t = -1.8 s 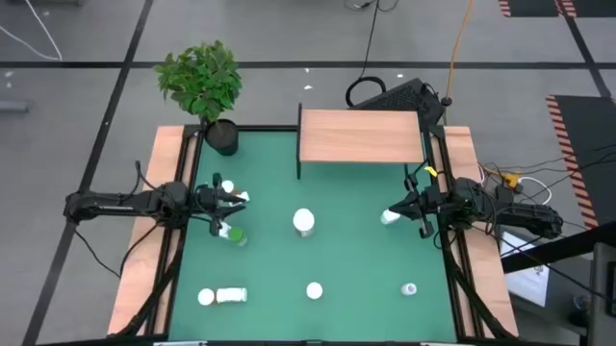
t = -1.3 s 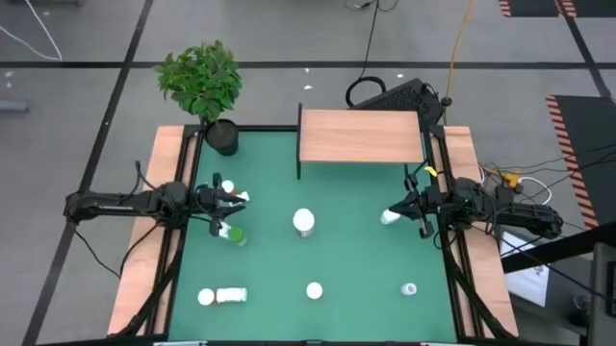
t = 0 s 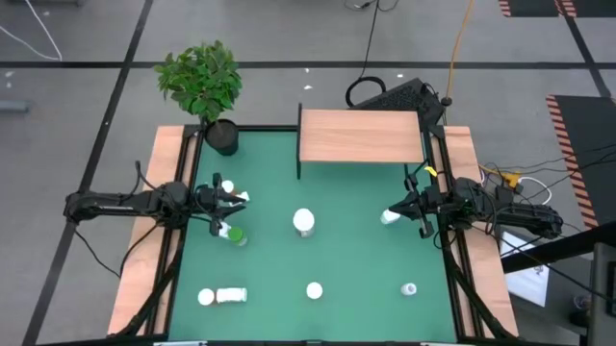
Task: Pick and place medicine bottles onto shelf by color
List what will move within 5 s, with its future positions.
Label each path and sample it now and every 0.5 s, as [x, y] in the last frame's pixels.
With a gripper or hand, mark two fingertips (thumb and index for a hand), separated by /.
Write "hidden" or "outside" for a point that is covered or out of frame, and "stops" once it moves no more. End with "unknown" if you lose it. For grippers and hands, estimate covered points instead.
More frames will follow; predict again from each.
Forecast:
robot's left gripper: [247, 202]/[247, 208] [247, 202]/[247, 208] [247, 202]/[247, 208] [247, 202]/[247, 208] [247, 200]/[247, 206] [244, 187]/[245, 194] [237, 177]/[238, 183] [237, 178]/[239, 184] [247, 175]/[249, 181] [288, 188]/[290, 209] [313, 208]/[310, 231]
robot's right gripper: [388, 211]/[388, 211] [388, 211]/[388, 211] [388, 211]/[388, 211] [388, 194]/[388, 194] [382, 190]/[383, 184] [377, 188]/[380, 177] [362, 202]/[361, 186] [357, 199]/[358, 183] [353, 198]/[353, 182] [352, 195]/[351, 178] [354, 201]/[353, 184]

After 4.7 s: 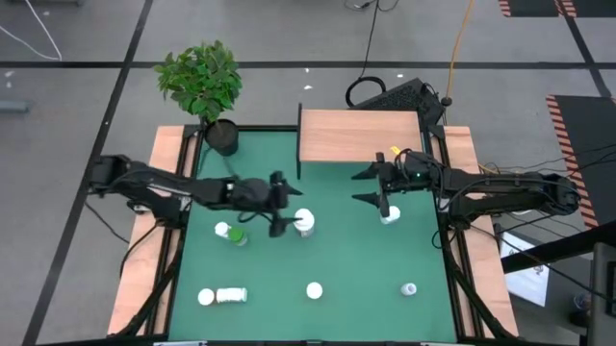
large white bottle with purple label: [304, 223] [307, 226] [306, 218] [306, 217] [306, 212] [310, 167] [316, 120] [314, 106] stops
human hand: outside outside outside outside outside outside outside [295, 327]/[277, 318] [295, 324]/[276, 314] [281, 336]/[262, 322] outside
robot's left gripper: [303, 195]/[304, 219] [313, 207]/[310, 230] [312, 198]/[308, 221] [313, 204]/[307, 226] [309, 198]/[307, 212] [310, 161]/[314, 176] [311, 102]/[319, 116] [311, 90]/[321, 102] [310, 89]/[322, 102] [301, 80]/[316, 100] [294, 130]/[305, 153]

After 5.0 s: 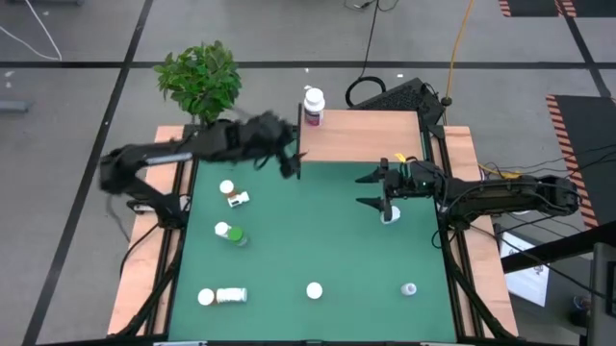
green-capped bottle: [238, 236] [238, 236] [238, 236] [238, 236] [238, 236] [236, 236] [235, 237] [236, 237] [236, 236] [253, 221] [302, 161]
robot's left gripper: [294, 130]/[305, 153] [243, 165]/[260, 179] [252, 185]/[263, 204] [242, 207]/[254, 227] [235, 220]/[247, 240] [232, 220]/[242, 238] [236, 226]/[241, 237] [235, 226]/[243, 242] [233, 226]/[239, 237] [253, 207]/[258, 219] [301, 143]/[306, 157]

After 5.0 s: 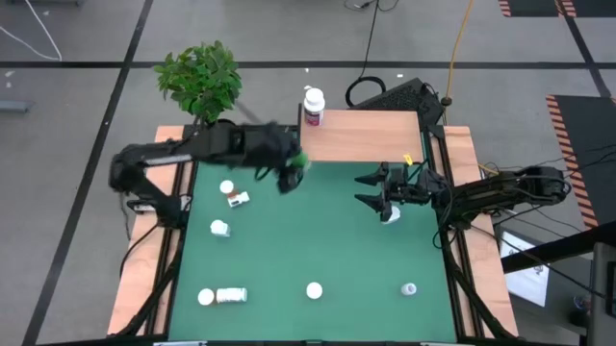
green-capped bottle: [301, 162] [308, 139] [311, 125] stops
square white bottle with blue label: [220, 229] [220, 229] [220, 229] [220, 229] [220, 229] [220, 229] [220, 229] [222, 230] [228, 232] [234, 235] [243, 227]
robot's left gripper: [299, 148]/[303, 162] [309, 121]/[315, 133] [307, 117]/[314, 128] [301, 113]/[312, 131] [269, 150]/[278, 167] [225, 209]/[230, 222] [219, 214]/[224, 232] [215, 220]/[217, 234] [225, 228]/[227, 238] [235, 224]/[237, 243] [235, 227]/[236, 237]

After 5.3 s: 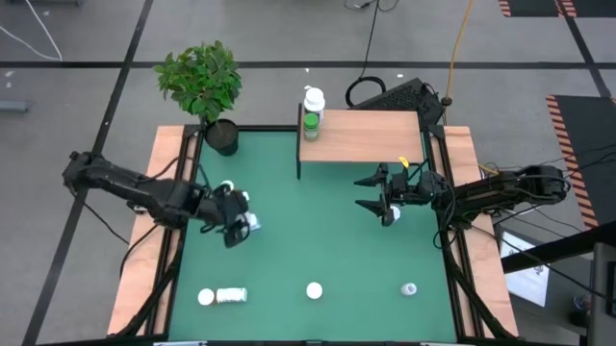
square white bottle with blue label: [250, 221] [287, 184] [312, 152] [310, 144] stops
robot's left gripper: [247, 213]/[250, 224] [288, 171]/[290, 183] [313, 141]/[314, 154] [309, 137]/[310, 148] [311, 135]/[312, 148] [306, 124]/[309, 143] [306, 128]/[309, 147] [279, 153]/[283, 169] [250, 180]/[256, 192] [243, 191]/[248, 203] [240, 192]/[245, 204]
robot's right gripper: [355, 200]/[354, 183] [353, 202]/[352, 185] [352, 203]/[352, 186] stops

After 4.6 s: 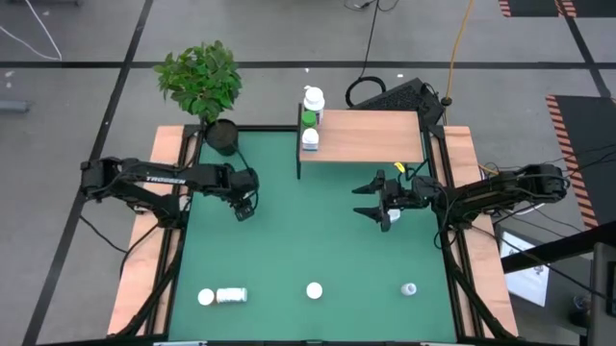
small white bottle with dark label: hidden hidden [249, 197] [278, 204] [292, 217] [298, 221] [299, 220] [318, 187] [338, 150] [338, 120] [337, 114]
robot's left gripper: [243, 191]/[248, 202] [240, 193]/[245, 204] [250, 192]/[253, 200] [282, 203]/[282, 210] [295, 215]/[293, 224] [302, 219]/[299, 229] [303, 217]/[300, 226] [303, 207]/[301, 220] [293, 197]/[295, 214] [289, 200]/[291, 215] [286, 194]/[289, 209]
robot's right gripper: [353, 208]/[351, 192] [353, 206]/[352, 190] [353, 206]/[352, 190] [335, 216]/[333, 199] [307, 229]/[302, 210] [301, 232]/[295, 213] [301, 230]/[296, 215] [303, 217]/[301, 208] [332, 150]/[335, 140] [334, 116]/[337, 108] [332, 115]/[335, 107]

